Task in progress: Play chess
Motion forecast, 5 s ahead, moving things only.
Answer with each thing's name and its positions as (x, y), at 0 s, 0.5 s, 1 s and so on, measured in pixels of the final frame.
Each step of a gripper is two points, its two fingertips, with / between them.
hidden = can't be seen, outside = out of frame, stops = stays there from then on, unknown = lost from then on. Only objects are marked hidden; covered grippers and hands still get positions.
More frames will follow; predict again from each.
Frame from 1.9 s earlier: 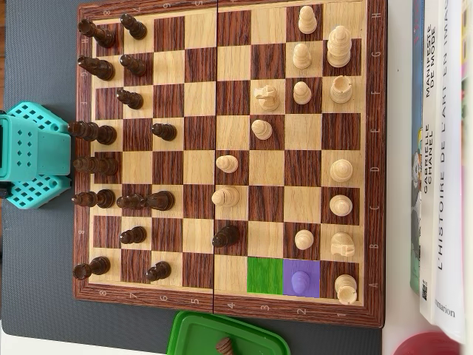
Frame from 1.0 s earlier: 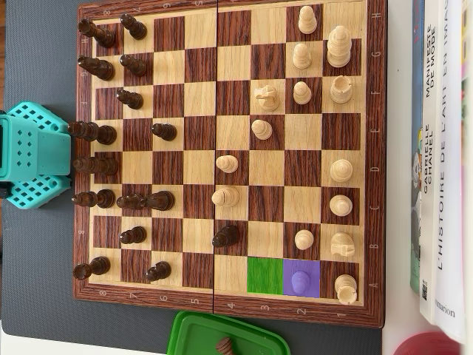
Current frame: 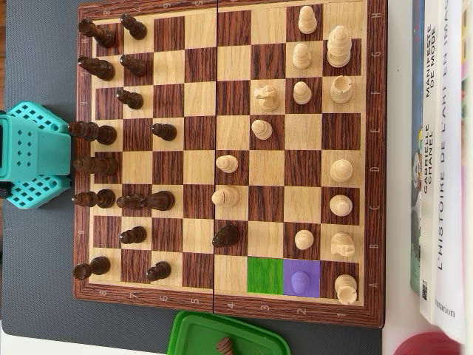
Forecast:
gripper: outside outside outside outside outside outside (116, 165)/(112, 192) (197, 204)/(194, 223) (185, 239)/(181, 255) (229, 262)/(225, 278) (287, 283)/(283, 299)

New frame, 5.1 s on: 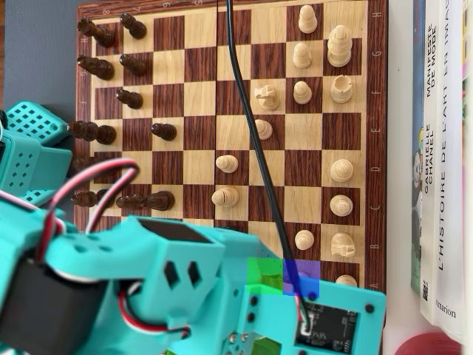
white chess pawn: (300, 282) (300, 282) (300, 282) (300, 282) (300, 282) (301, 282) (288, 284) (275, 282) (263, 279) (259, 277) (260, 276)
gripper: (293, 289)/(289, 304) (303, 289)/(300, 304) (311, 289)/(308, 303) (310, 287)/(307, 301) (310, 287)/(307, 301) (309, 287)/(308, 292) (294, 292)/(293, 297) (270, 277)/(269, 282) (265, 286)/(264, 291) stops

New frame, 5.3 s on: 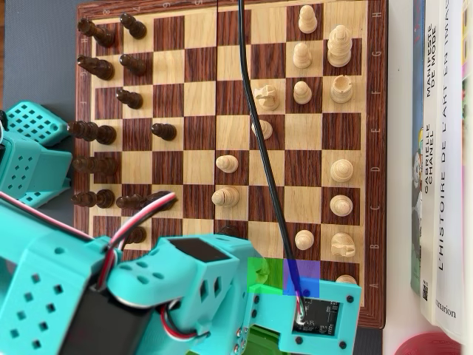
gripper: (266, 283)/(265, 288) (267, 283)/(265, 289) (267, 283)/(265, 290) (269, 284)/(265, 299) (260, 295)/(256, 312) (211, 281)/(206, 301) (233, 204)/(231, 228) (198, 127)/(195, 159) (75, 123)/(68, 157) outside outside

